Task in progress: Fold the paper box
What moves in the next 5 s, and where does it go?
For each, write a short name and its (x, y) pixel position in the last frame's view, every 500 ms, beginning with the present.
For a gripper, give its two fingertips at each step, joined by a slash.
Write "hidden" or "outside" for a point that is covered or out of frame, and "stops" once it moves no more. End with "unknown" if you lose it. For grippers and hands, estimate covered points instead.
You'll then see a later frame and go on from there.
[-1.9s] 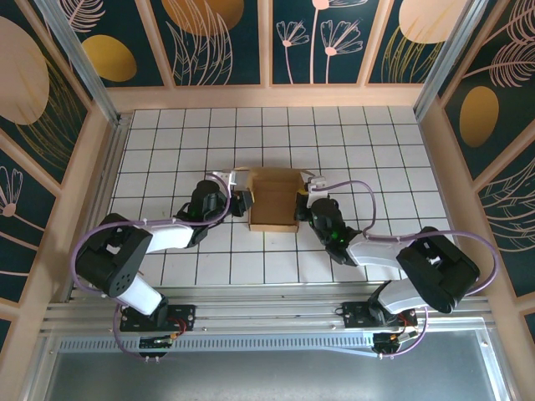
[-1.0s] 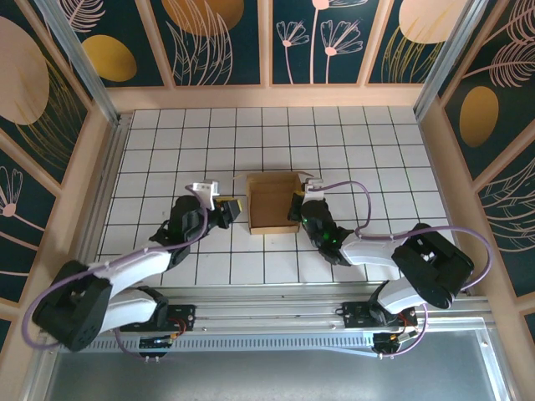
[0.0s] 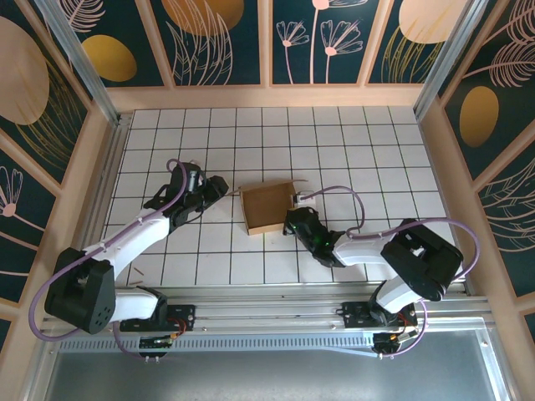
robot's left gripper: (216, 192)/(224, 185) (200, 179)/(210, 172) (195, 157)/(207, 154) (199, 171)/(212, 167) (219, 196)/(229, 192) (234, 208)/(245, 205) (235, 209)/(248, 205) (245, 210)/(261, 203) (249, 212)/(265, 204) (253, 193)/(270, 187) (250, 202)/(268, 195)
robot's right gripper: (292, 211)/(292, 211) (295, 203)/(303, 202) (267, 148)/(270, 147) (273, 222)/(277, 221) (276, 201)/(282, 200) (280, 212)/(286, 211) (286, 206)/(303, 207) (281, 213)/(300, 215) (281, 212)/(295, 215) (294, 209)/(303, 213) (297, 209)/(304, 213)

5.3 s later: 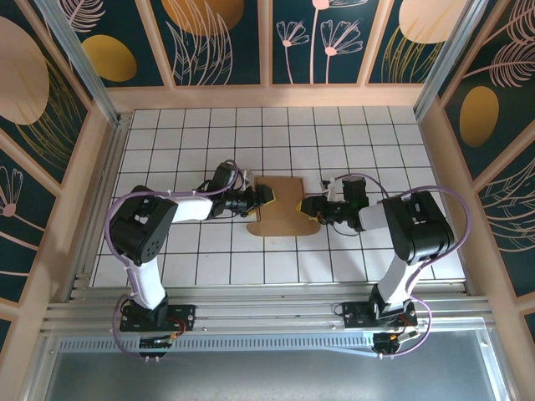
brown cardboard box: (281, 206) (285, 202) (285, 192) (285, 190) (285, 189) (285, 185) (286, 184) (285, 191) (291, 207) (293, 215) (294, 206)
robot's left gripper: (261, 207)/(274, 199) (265, 203)/(273, 196) (265, 193)/(273, 184) (265, 191)/(272, 182) (266, 191)/(273, 181) (265, 188)/(274, 174) (250, 173)/(263, 158) (209, 163)/(230, 149) (209, 192)/(231, 178) (213, 196)/(235, 183) (220, 204)/(241, 192)
robot's right gripper: (298, 209)/(304, 213) (305, 201)/(316, 207) (294, 217)/(315, 192) (294, 219)/(303, 193) (296, 207)/(299, 189) (294, 204)/(296, 192) (295, 204)/(297, 193) (294, 202)/(295, 187) (297, 226)/(295, 209) (295, 230)/(293, 205) (296, 215)/(297, 192)

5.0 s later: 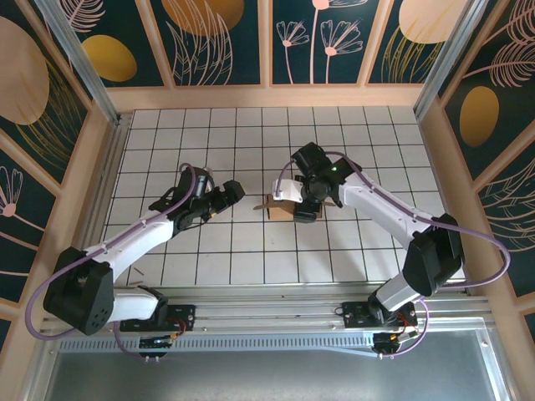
brown cardboard box: (294, 206) (291, 194) (290, 183) (289, 173) (290, 171) (291, 168) stops
robot's left gripper: (220, 204)/(240, 191) (223, 206)/(243, 193) (225, 207)/(245, 194) (226, 208)/(245, 195) (227, 209)/(247, 196) (227, 186)/(246, 178) (235, 144)/(253, 149) (246, 150)/(260, 155) (251, 154)/(260, 157) (254, 154)/(260, 156) (259, 156)/(261, 157)
robot's right gripper: (296, 215)/(297, 192) (294, 197)/(296, 183) (291, 173)/(294, 159) (293, 162)/(296, 147) (292, 157)/(295, 140) (290, 126)/(300, 111) (334, 142)/(345, 138) (320, 150)/(328, 144) (318, 148)/(325, 143) (319, 152)/(324, 149) (317, 151)/(319, 151)

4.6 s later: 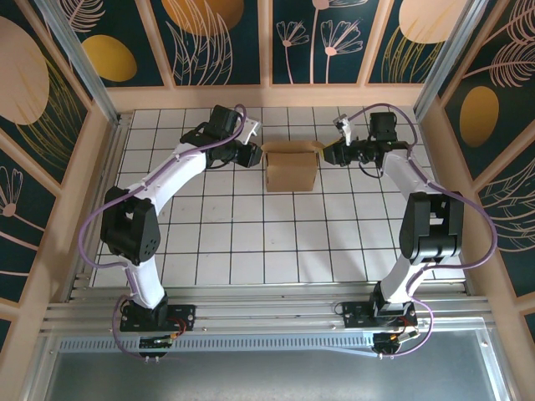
brown cardboard box: (291, 166) (289, 165) (287, 165) (287, 166) (287, 166) (286, 167) (285, 168) (284, 170) (282, 171) (281, 175) (280, 177)
robot's left gripper: (256, 154)/(260, 156) (259, 155)/(261, 156) (259, 155)/(260, 155) (260, 155)/(261, 156) (261, 156)/(262, 156) (261, 157)/(262, 157) (261, 160)/(263, 160) (258, 161)/(266, 162) (244, 143)/(253, 142) (256, 150)/(263, 146) (249, 152)/(257, 148)
robot's right gripper: (320, 152)/(324, 149) (316, 151)/(318, 151) (312, 152)/(314, 151) (312, 153)/(313, 153) (311, 152)/(312, 152) (310, 154)/(311, 154) (310, 154)/(310, 154) (309, 156)/(309, 156) (307, 157)/(308, 157) (305, 160)/(305, 160) (304, 168)/(312, 167)

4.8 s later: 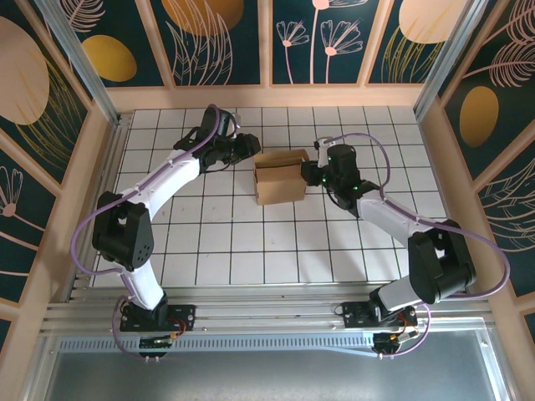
brown cardboard box: (280, 177) (280, 176) (279, 175) (279, 175) (278, 177) (275, 177) (272, 172) (270, 170) stops
robot's left gripper: (251, 151)/(259, 147) (248, 146)/(257, 143) (250, 120)/(260, 121) (263, 130)/(264, 130) (274, 155)/(274, 155) (277, 163)/(277, 163) (268, 162)/(271, 162) (238, 117)/(242, 117) (207, 199)/(208, 198) (241, 176)/(241, 176) (238, 175)/(240, 172)
robot's right gripper: (303, 165)/(308, 164) (306, 168)/(314, 167) (300, 183)/(307, 184) (294, 208)/(294, 208) (281, 200)/(281, 200) (274, 189)/(275, 189) (273, 186)/(273, 186) (292, 169)/(294, 170) (312, 159)/(312, 160) (292, 162)/(292, 162) (300, 163)/(301, 164)

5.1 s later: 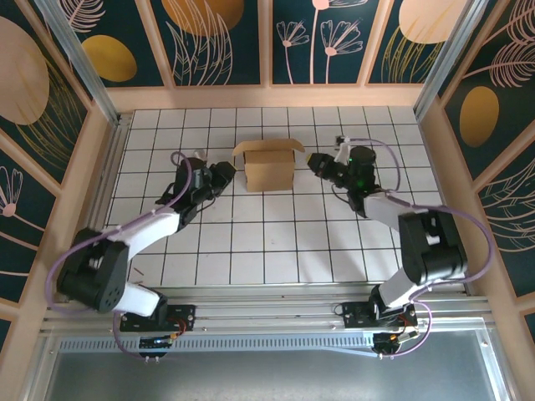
robot's left gripper: (231, 172)/(234, 168) (225, 131)/(237, 132) (233, 141)/(244, 144) (233, 144)/(244, 147) (227, 150)/(241, 155) (233, 155)/(241, 157) (238, 154)/(242, 155) stops
robot's right gripper: (308, 157)/(309, 158) (306, 134)/(314, 131) (296, 141)/(302, 139) (295, 144)/(301, 142) (297, 145)/(307, 140) (295, 149)/(299, 147) (295, 148)/(296, 147) (292, 145)/(292, 144) (291, 143)/(291, 143) (292, 146)/(292, 146) (293, 151)/(293, 151)

